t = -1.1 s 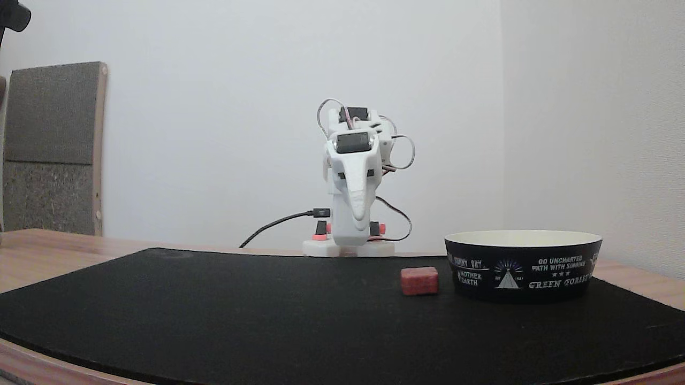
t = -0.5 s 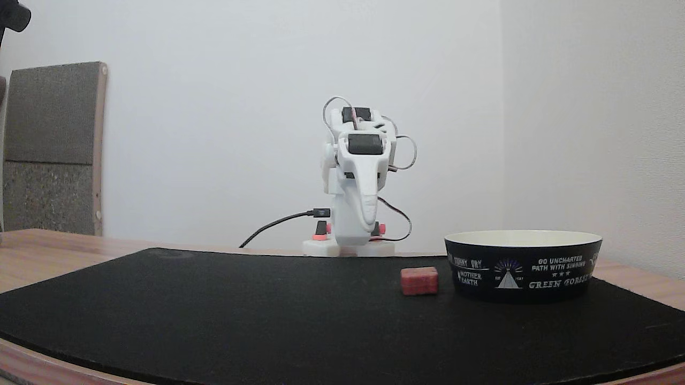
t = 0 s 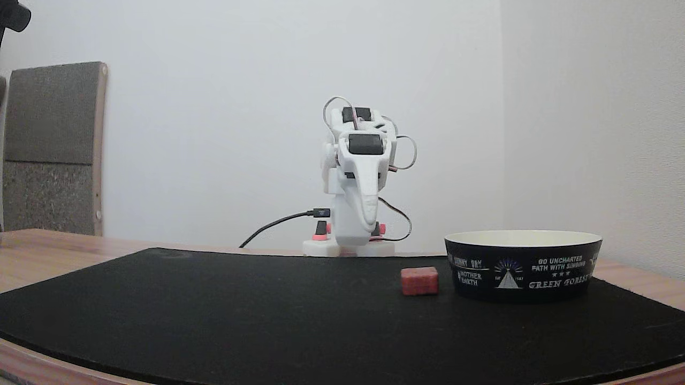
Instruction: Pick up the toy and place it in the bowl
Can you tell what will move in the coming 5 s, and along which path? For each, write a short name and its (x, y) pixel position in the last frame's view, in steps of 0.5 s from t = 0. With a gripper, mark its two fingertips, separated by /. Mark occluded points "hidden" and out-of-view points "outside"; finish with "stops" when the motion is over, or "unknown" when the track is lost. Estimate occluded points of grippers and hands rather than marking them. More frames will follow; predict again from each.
red toy block: (420, 281) (420, 281) (420, 281) (420, 281) (420, 281) (420, 281) (420, 281) (420, 281) (420, 281) (420, 281) (410, 217)
white robot gripper: (369, 221)/(369, 229) (369, 221)/(369, 229) (366, 228)/(365, 234) (362, 172)/(364, 219) (382, 198)/(385, 233) (402, 239)/(404, 253) (405, 263)/(405, 265) (411, 279)/(408, 275) (410, 293)/(408, 285) (409, 294)/(408, 287) (397, 224)/(398, 225)

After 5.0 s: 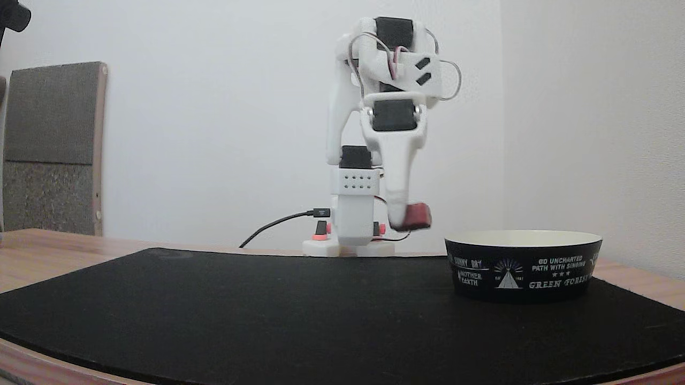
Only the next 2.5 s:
red toy block: (410, 217) (482, 190) hidden hidden hidden hidden
white robot gripper: (397, 224)/(398, 225) (481, 189)/(468, 210) (464, 168)/(444, 215) (375, 190)/(373, 205) (379, 222)/(377, 233) (372, 219)/(371, 229)

